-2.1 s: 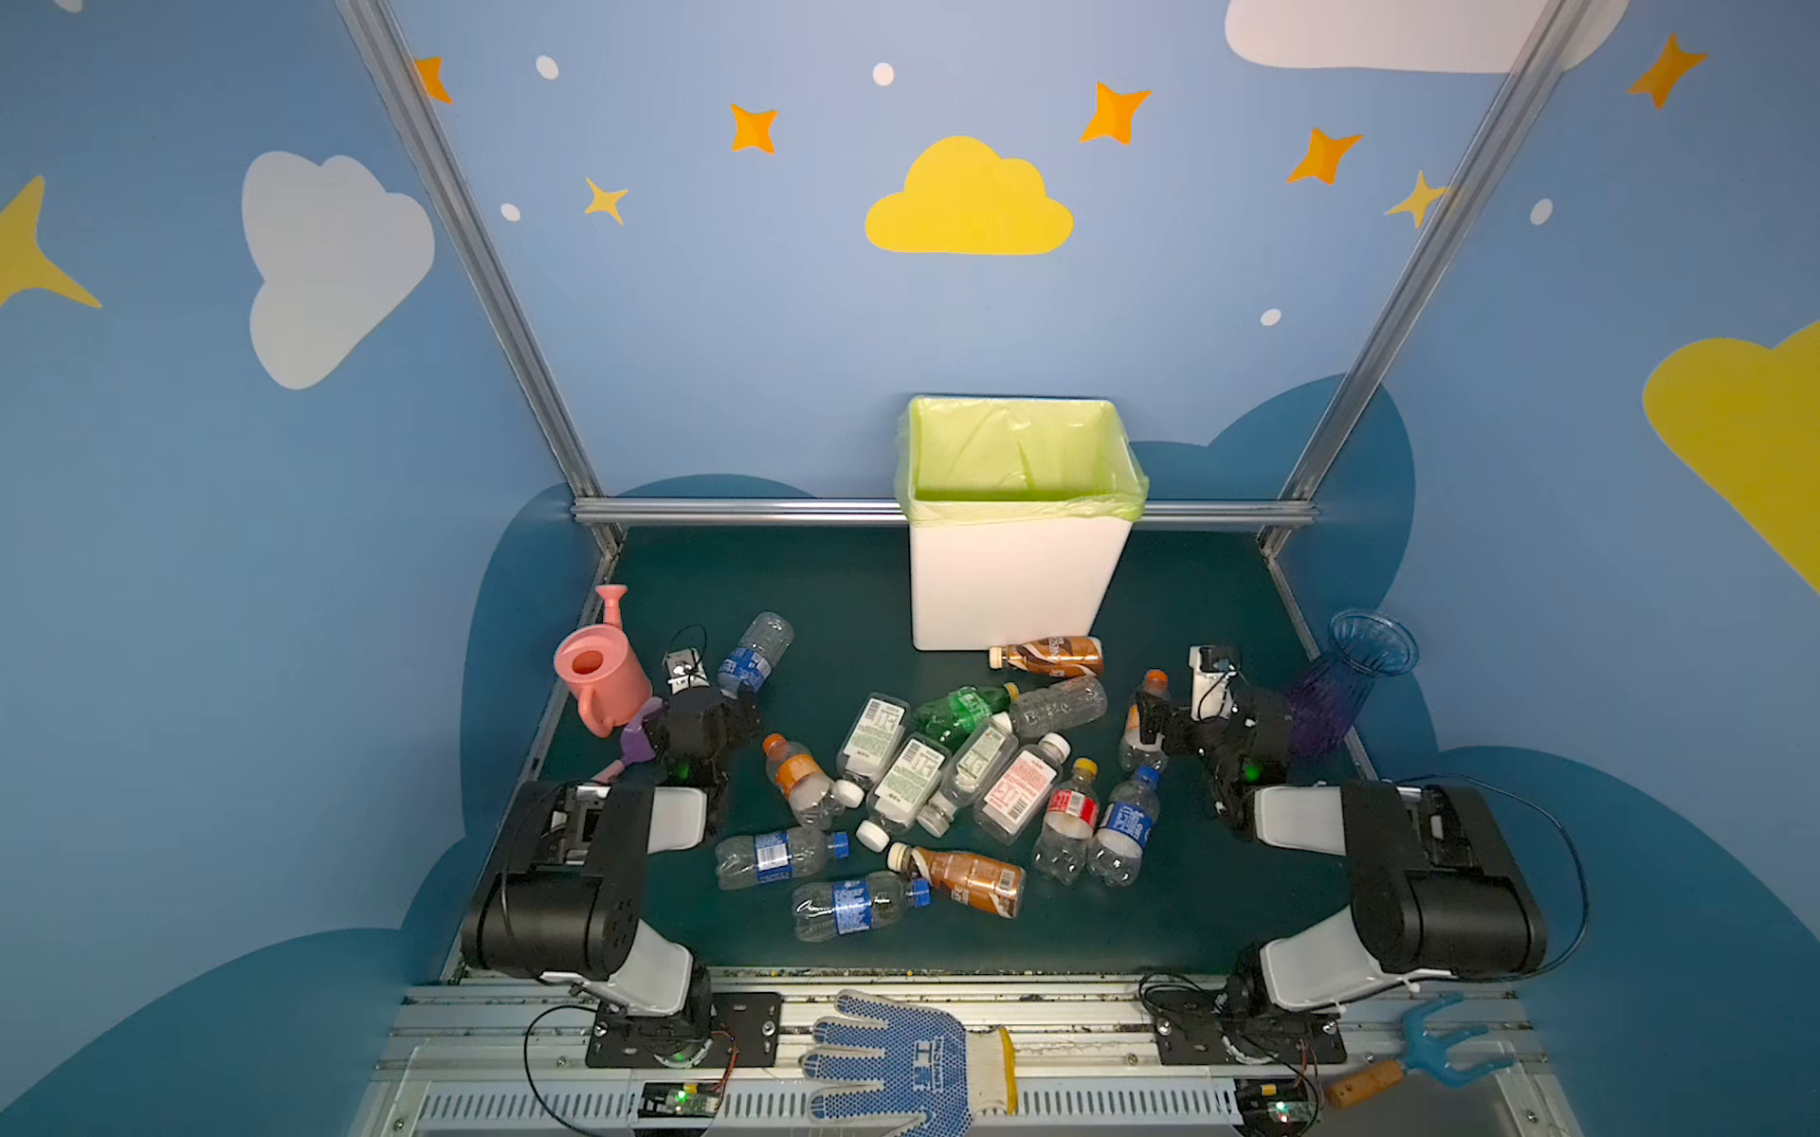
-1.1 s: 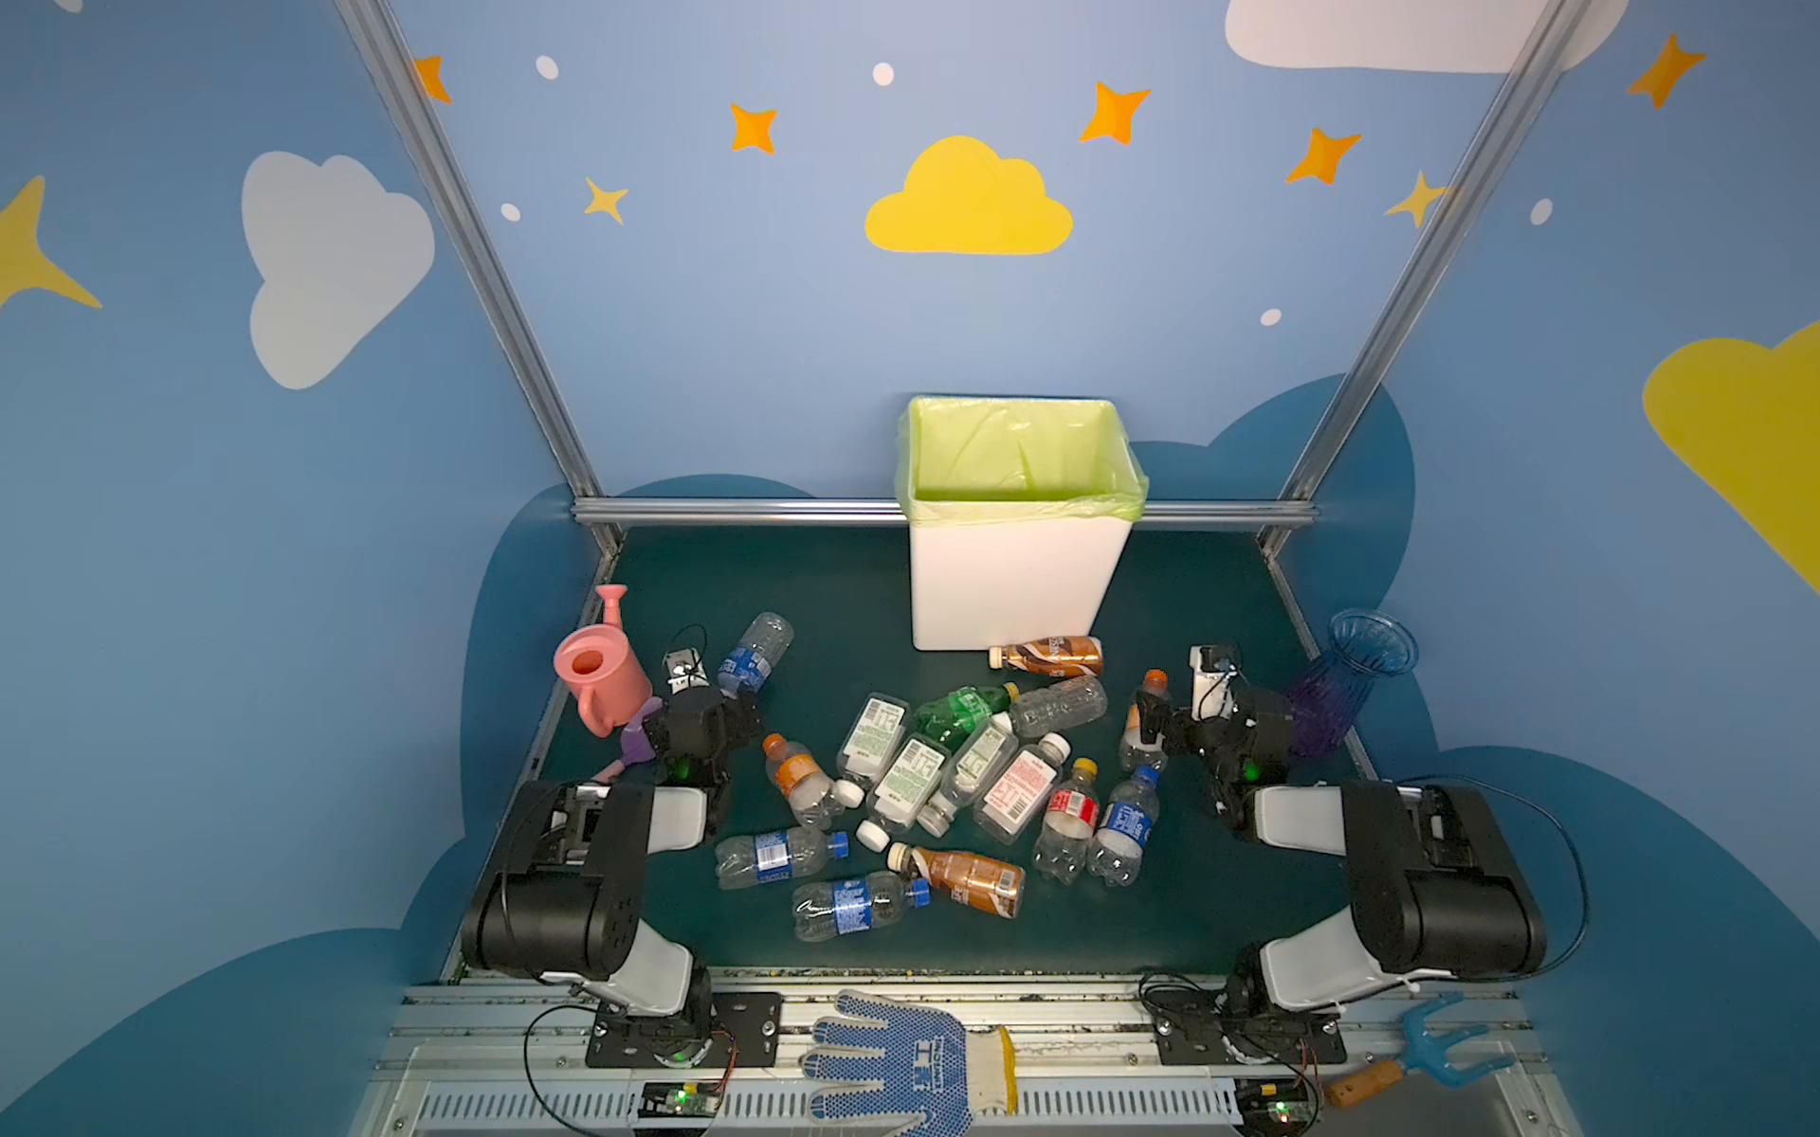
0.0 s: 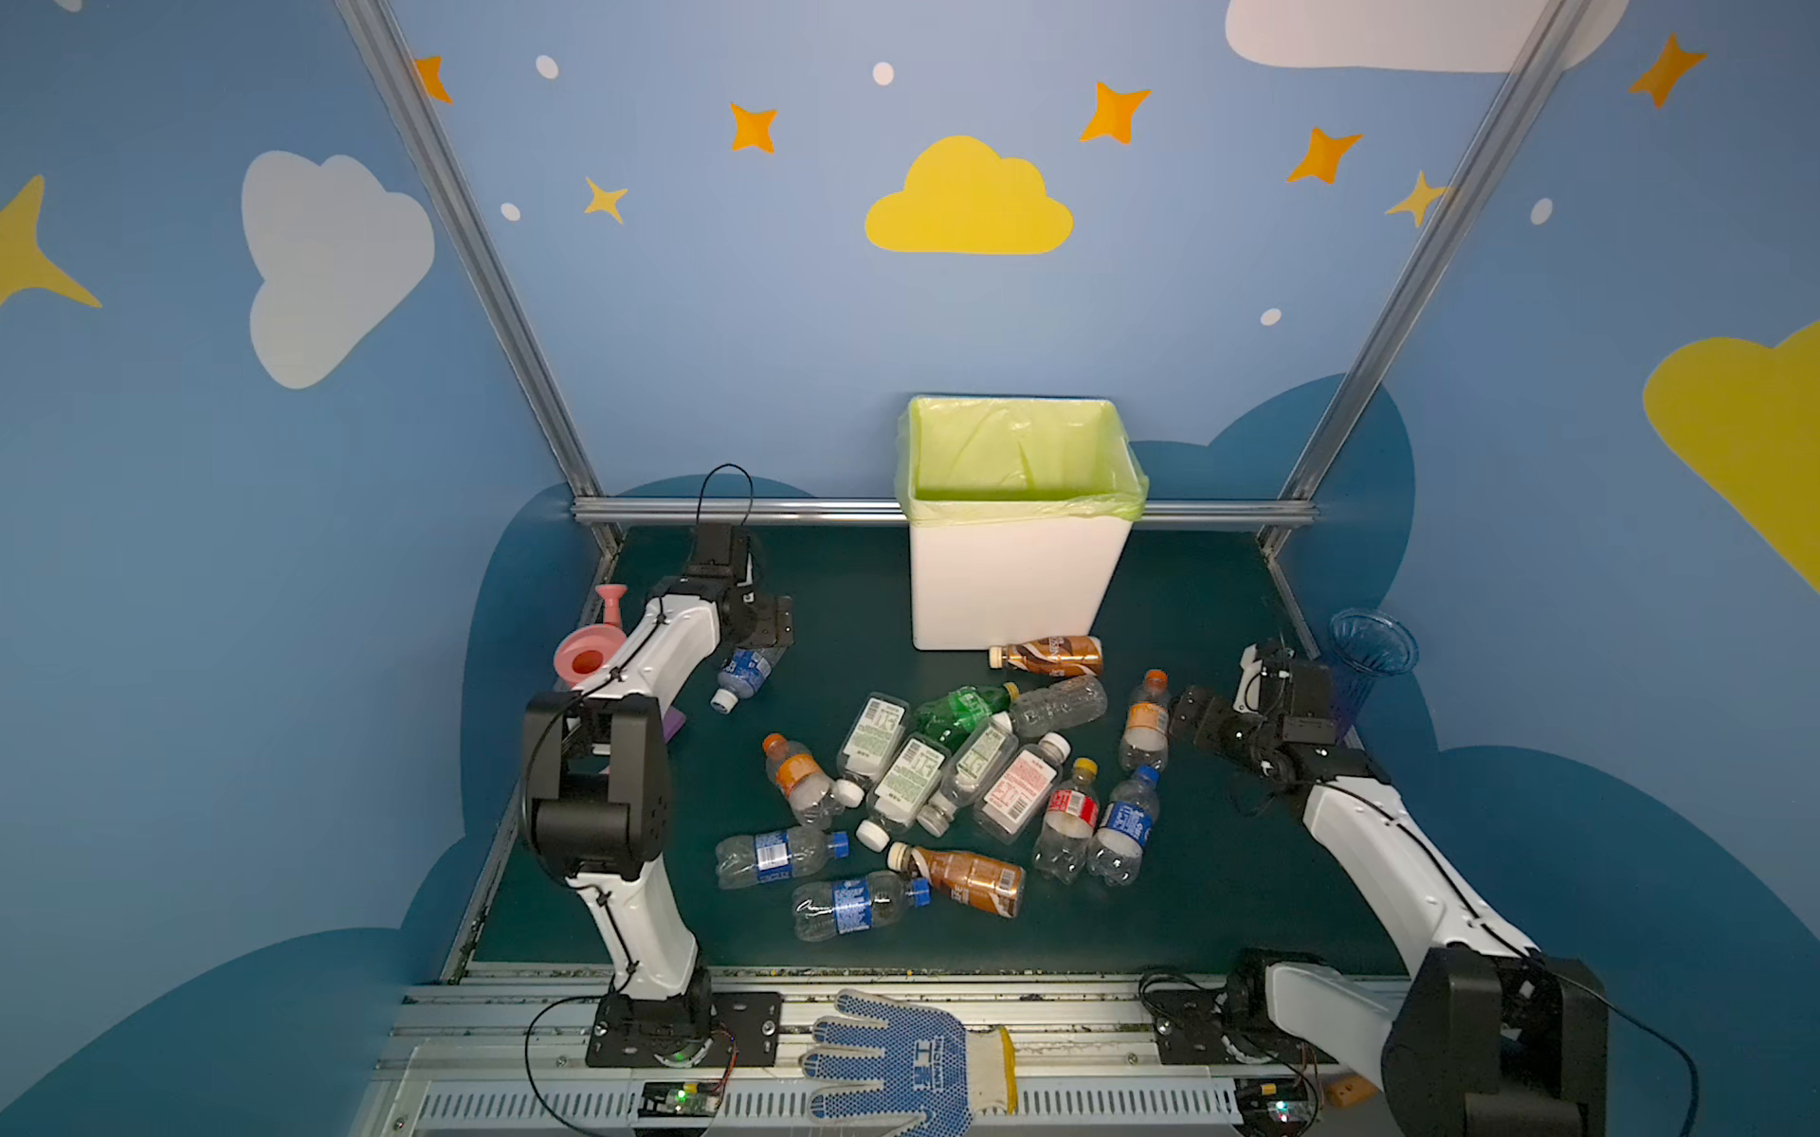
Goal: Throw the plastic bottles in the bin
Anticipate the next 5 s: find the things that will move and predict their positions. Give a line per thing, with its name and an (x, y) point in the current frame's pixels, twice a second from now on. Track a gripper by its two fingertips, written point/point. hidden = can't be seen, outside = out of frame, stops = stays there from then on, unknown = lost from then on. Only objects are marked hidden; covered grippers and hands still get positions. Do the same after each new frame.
clear bottle with blue label and white cap: (751, 662) (751, 665) (762, 665) (757, 588) (731, 301) hidden hidden hidden hidden hidden hidden
bottle with orange label and cap: (1146, 722) (1146, 722) (1146, 722) (1146, 722) (1146, 722) (1146, 722) (1146, 722) (1146, 721) (1165, 677) (1246, 463) (1263, 341)
left gripper: (788, 597)/(791, 640) (791, 617)/(787, 657) (791, 625)/(773, 668) (772, 551)/(757, 596) (771, 280)/(759, 339) (941, 348)/(927, 398) (926, 386)/(910, 453) (796, 575)/(809, 626) (761, 614)/(778, 662) (757, 617)/(775, 665) (765, 631)/(781, 675)
right gripper: (1192, 688)/(1174, 733) (1189, 691)/(1172, 736) (1189, 691)/(1172, 736) (1191, 691)/(1174, 736) (1206, 685)/(1183, 733) (1208, 685)/(1185, 733) (1186, 684)/(1167, 727) (1150, 669)/(1137, 711) (1159, 647)/(1169, 690) (1227, 463)/(1251, 513) (1164, 384)/(1187, 439)

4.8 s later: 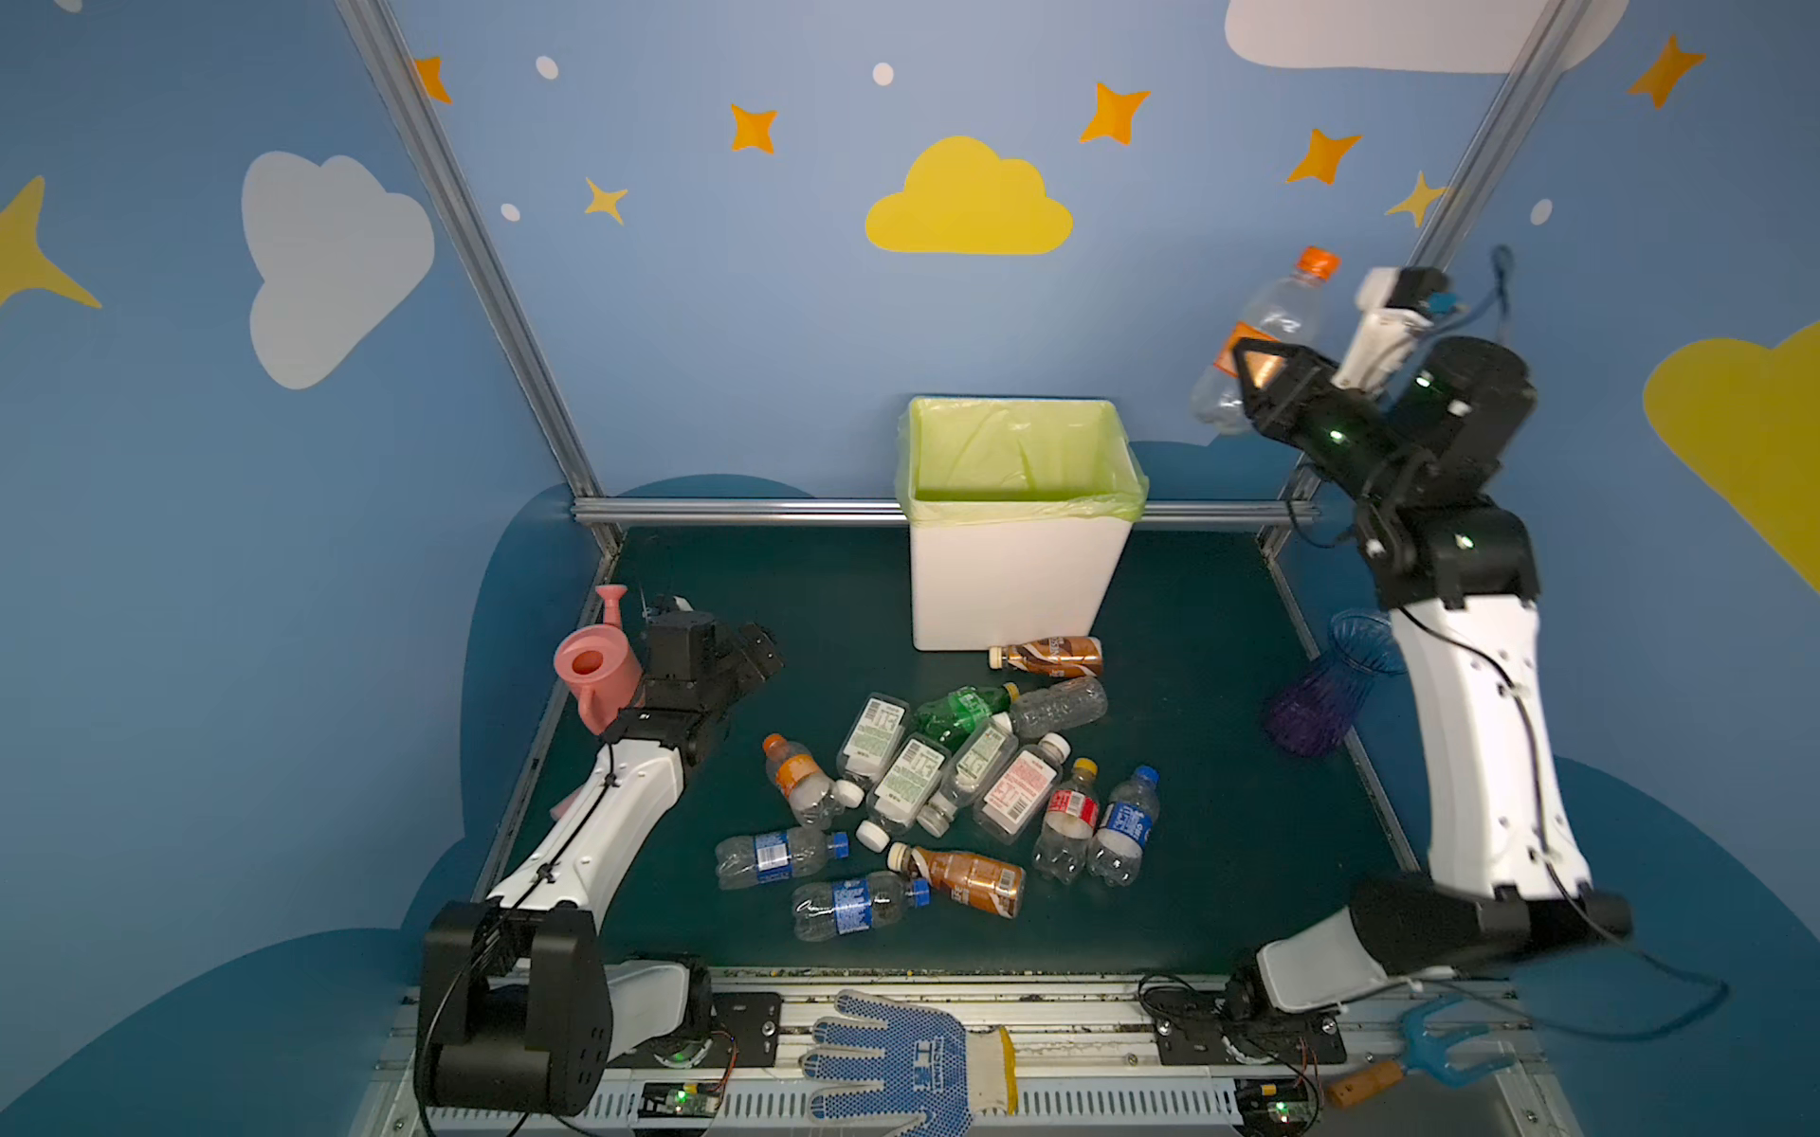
left gripper: (765, 625)/(779, 671) (765, 637)/(782, 679) (782, 659)/(799, 699) (801, 731)/(794, 782) (821, 744)/(788, 793) (814, 747)/(780, 793) (832, 665)/(804, 715) (899, 509)/(888, 556) (953, 345)/(947, 401) (907, 480)/(907, 537) (813, 620)/(828, 665)
right gripper: (1237, 347)/(1260, 412) (1081, 426)/(1103, 469) (1160, 509)/(1172, 554) (1203, 618)/(1180, 661) (1206, 628)/(1183, 671) (1208, 628)/(1186, 673) (1217, 632)/(1192, 677) (1231, 643)/(1206, 686) (1238, 655)/(1211, 698) (1197, 677)/(1172, 708) (1157, 745)/(1146, 790)

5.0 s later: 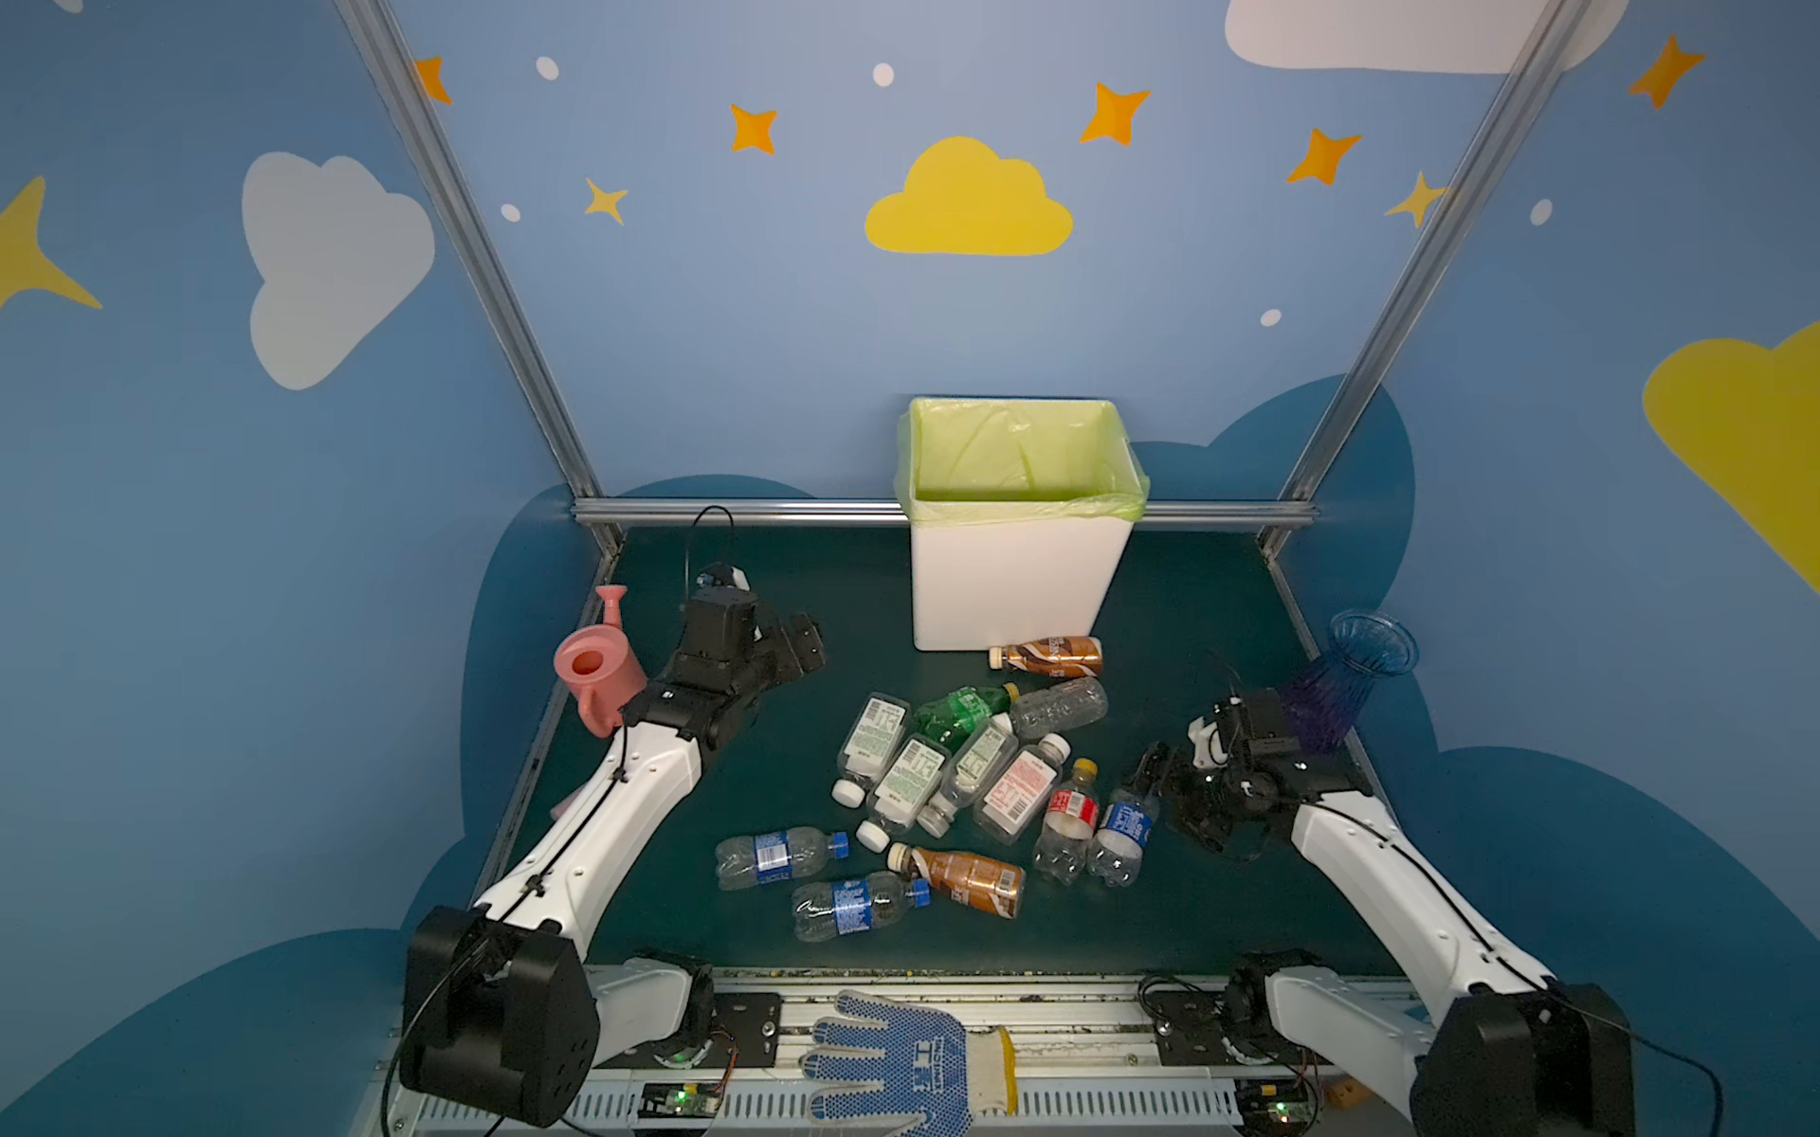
bottle with blue label and cap: (1123, 827) (1232, 654) (1342, 481) (1131, 397) hidden hidden hidden hidden hidden hidden hidden
square bottle with pale green label: (870, 745) (870, 745) (870, 745) (870, 745) (870, 745) (870, 745) (870, 745) (869, 744) (858, 741) (865, 711) (936, 572)
left gripper: (813, 620)/(828, 665) (800, 627)/(816, 673) (786, 635)/(805, 680) (782, 637)/(802, 682) (787, 646)/(806, 691) (856, 664)/(860, 712) (900, 700)/(889, 748) (905, 714)/(881, 755) (892, 720)/(856, 746) (892, 692)/(850, 709) (943, 528)/(920, 563)
right gripper: (1157, 745)/(1146, 790) (1236, 612)/(1236, 672) (1316, 479)/(1327, 554) (1108, 394)/(1127, 445) (1161, 358)/(1180, 426) (1182, 562)/(1167, 613) (1191, 680)/(1171, 719) (1201, 691)/(1178, 727) (1205, 691)/(1182, 726) stops

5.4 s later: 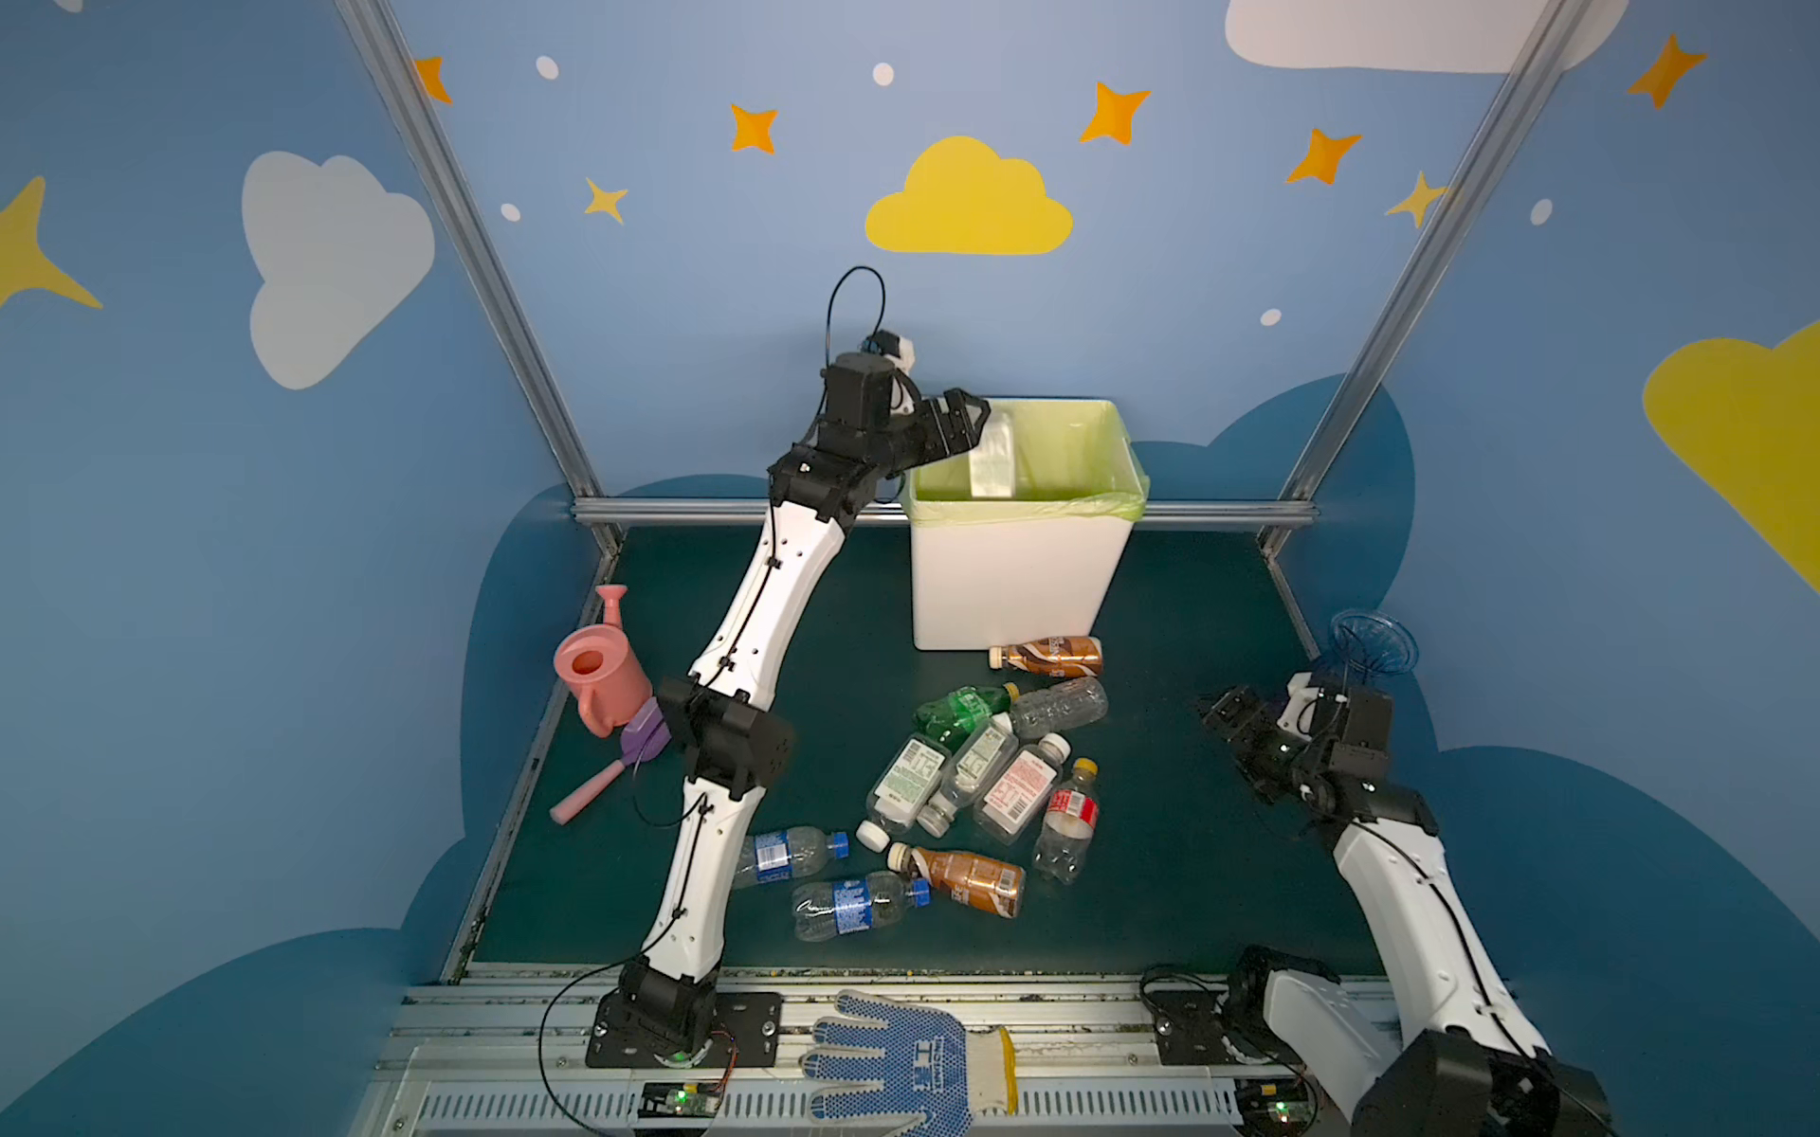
bottle with red label and yellow cap: (1066, 824) (1066, 824) (1066, 824) (1066, 824) (1077, 824) (1059, 720) (1023, 547) (1004, 455) hidden hidden hidden
left gripper: (984, 398)/(975, 446) (882, 424)/(875, 490) (838, 555)/(844, 616) (825, 637)/(839, 688) (823, 637)/(835, 690) (823, 641)/(834, 694) (824, 647)/(835, 699) (857, 668)/(860, 721) (921, 729)/(905, 779) (930, 782)/(888, 785) (904, 784)/(857, 774)
right gripper: (1223, 688)/(1200, 722) (1211, 709)/(1188, 740) (1161, 728)/(1141, 766) (1106, 759)/(1081, 796) (1086, 775)/(1093, 818) (1065, 677)/(1087, 720) (1044, 502)/(1070, 542) (1102, 422)/(1125, 472) (1201, 546)/(1188, 593) (1201, 643)/(1177, 675) (1204, 654)/(1181, 687)

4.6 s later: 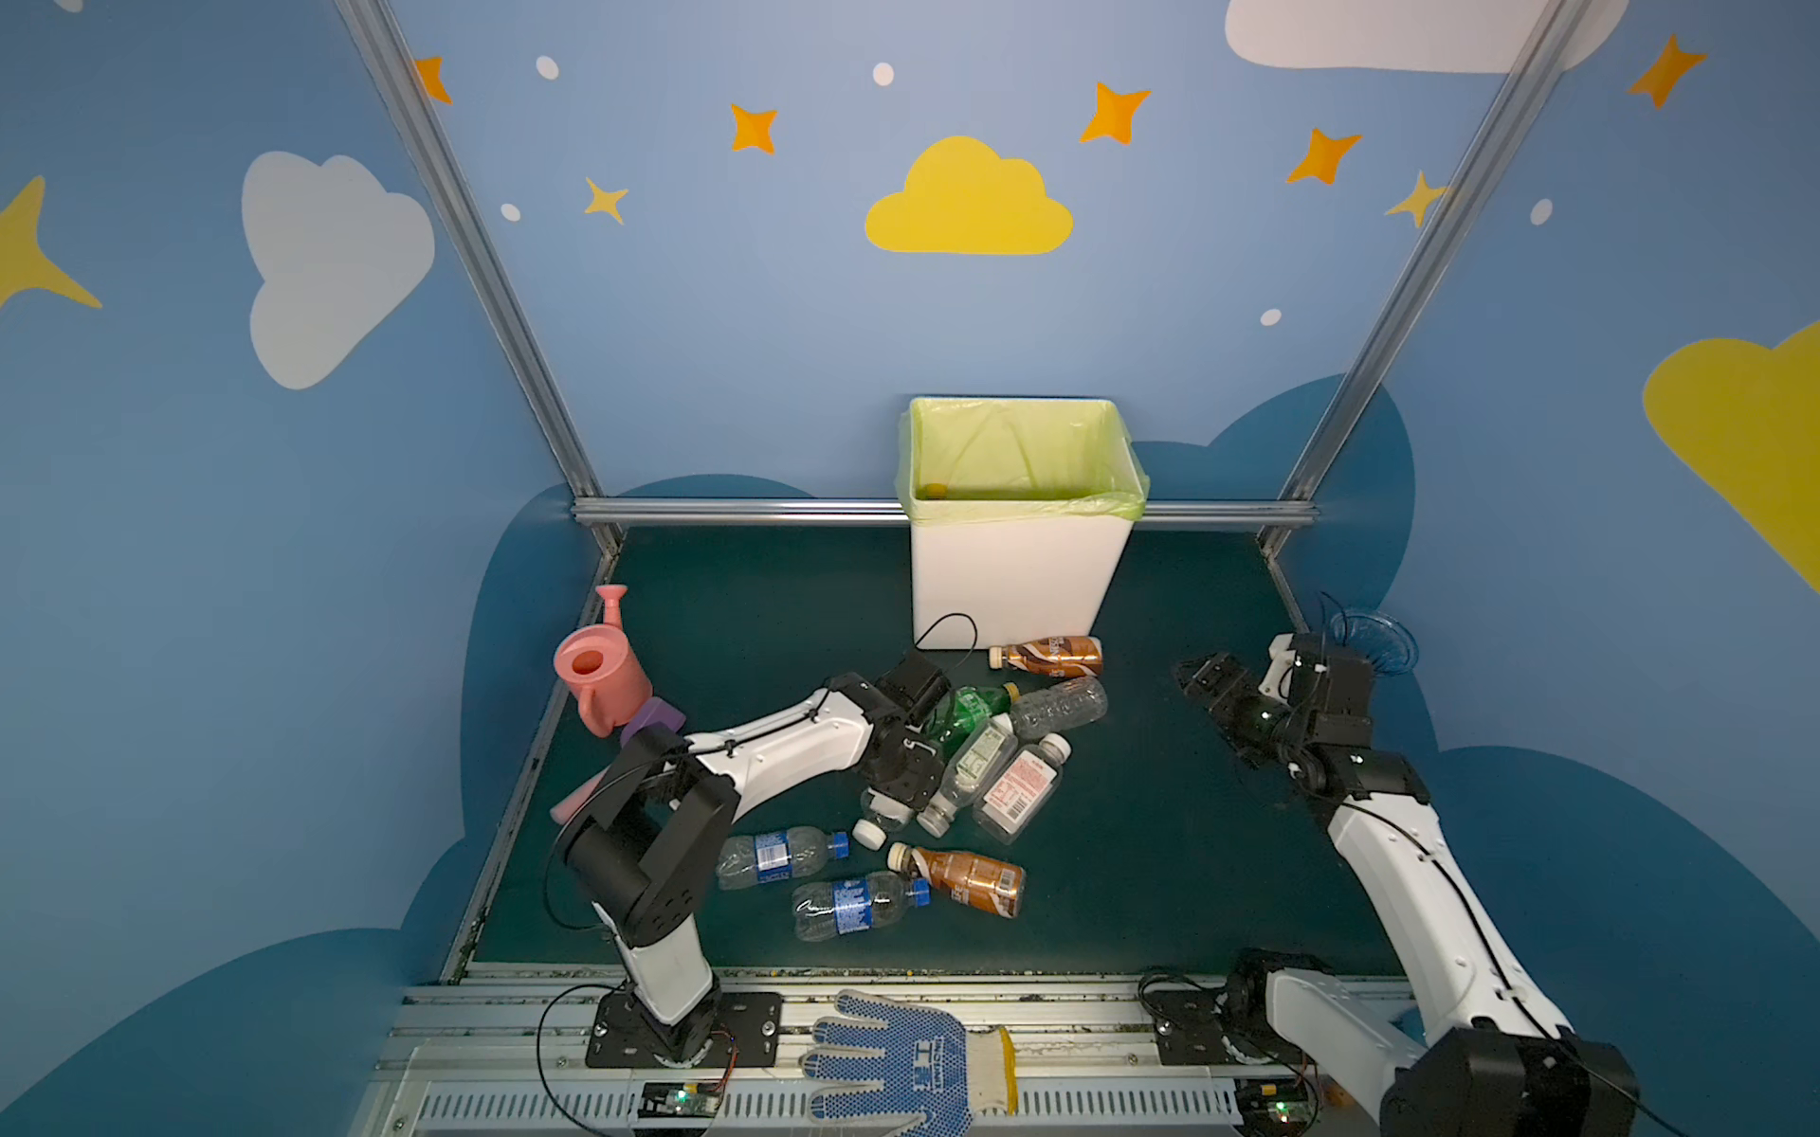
square bottle with pale green label: (899, 787) (871, 775) (843, 669) (782, 389) hidden hidden hidden hidden hidden hidden hidden
left gripper: (930, 790)/(882, 782) (897, 783)/(851, 772) (868, 667)/(823, 673) (854, 388)/(826, 441) (999, 447)/(986, 497) (903, 537)/(899, 595) (825, 633)/(835, 682) (789, 681)/(805, 725) (776, 699)/(793, 742) stops
right gripper: (1200, 654)/(1177, 685) (1205, 654)/(1182, 688) (1208, 655)/(1185, 689) (1219, 662)/(1196, 696) (1219, 677)/(1193, 708) (1172, 694)/(1144, 723) (1077, 716)/(1053, 751) (999, 752)/(984, 793) (944, 824)/(964, 867) (954, 851)/(962, 891) (970, 855)/(959, 893)

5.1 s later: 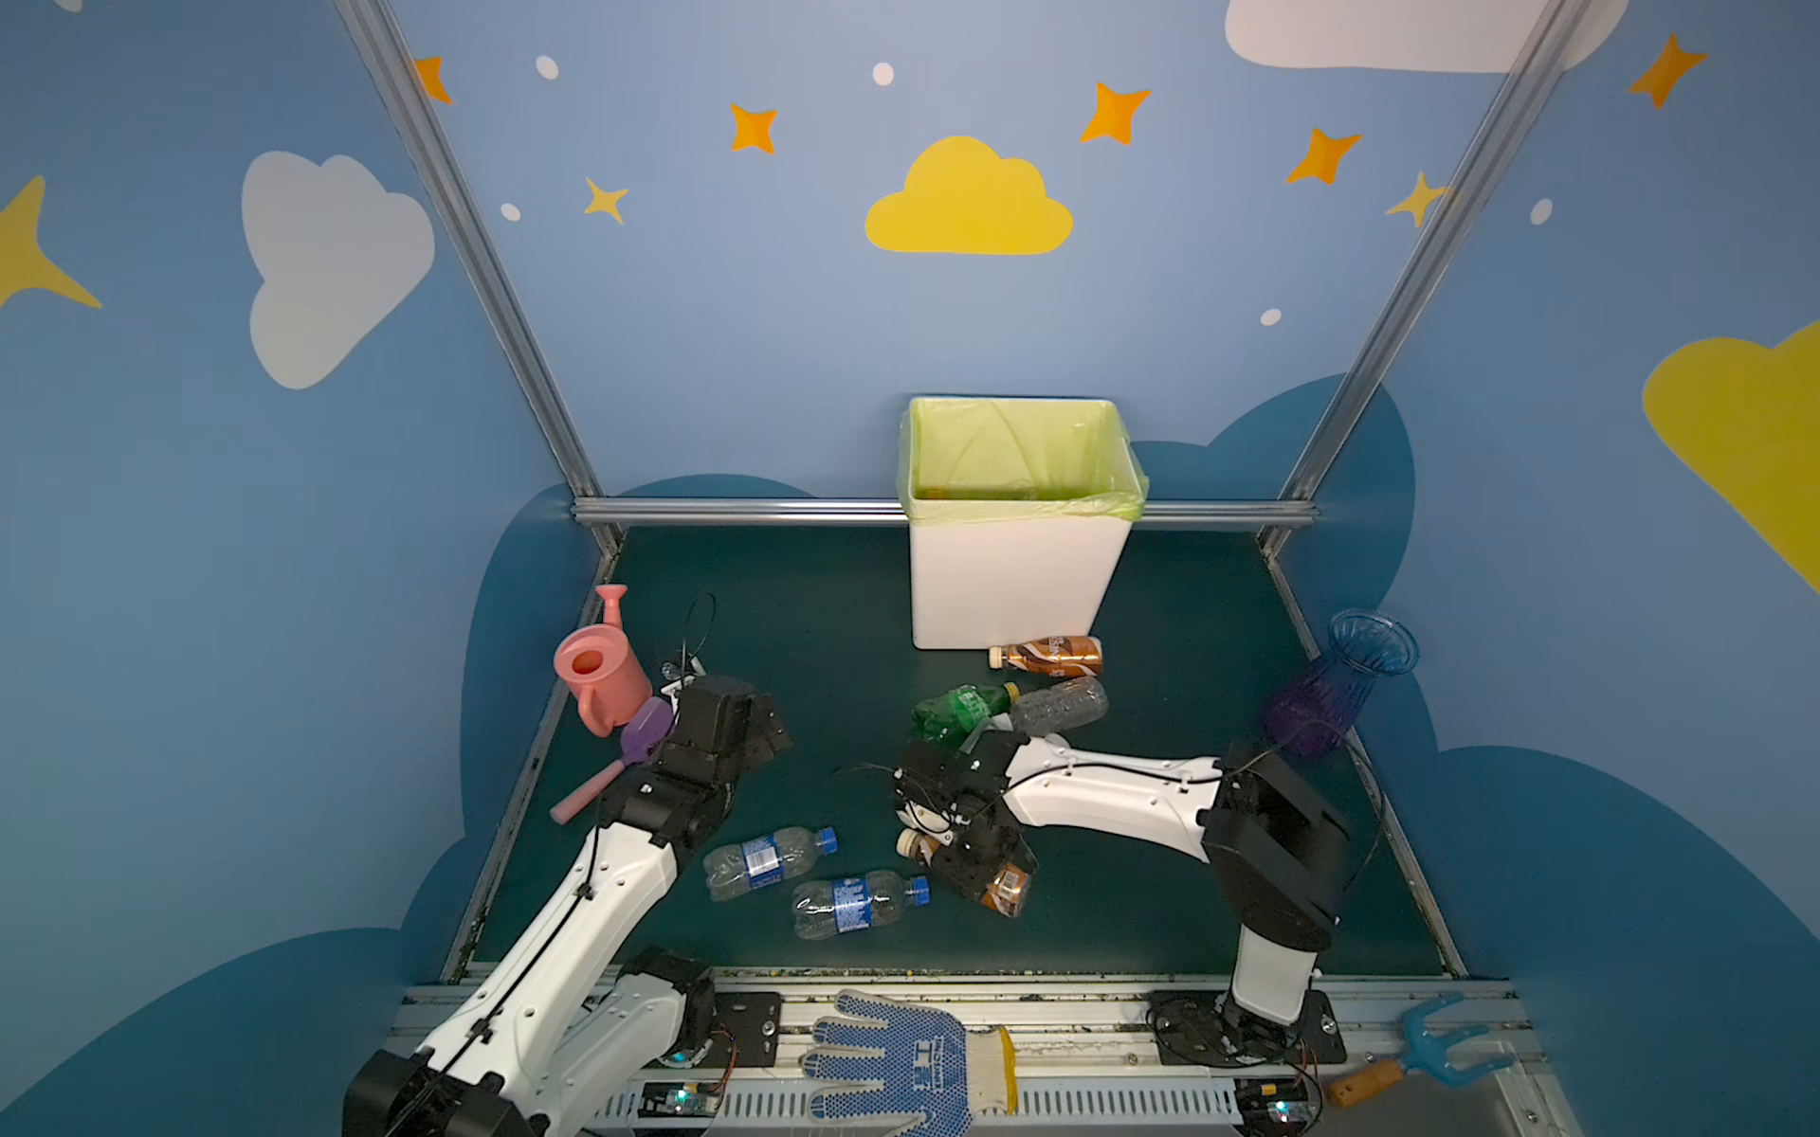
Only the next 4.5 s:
brown coffee bottle: (970, 870) (980, 682) (1030, 506) (1044, 438) hidden hidden hidden hidden hidden hidden
left gripper: (773, 708)/(791, 748) (773, 712)/(791, 752) (788, 716)/(801, 759) (816, 721)/(819, 770) (892, 790)/(869, 849) (913, 829)/(885, 881) (934, 868)/(902, 913) (941, 896)/(914, 937) (918, 887)/(918, 935) (896, 878)/(921, 932)
right gripper: (975, 853)/(958, 890) (999, 676)/(975, 711) (1042, 510)/(1018, 546) (1048, 443)/(1057, 491) (1199, 357)/(1204, 444) (1221, 463)/(1216, 534) (1244, 570)/(1227, 624) (1257, 606)/(1237, 654) stops

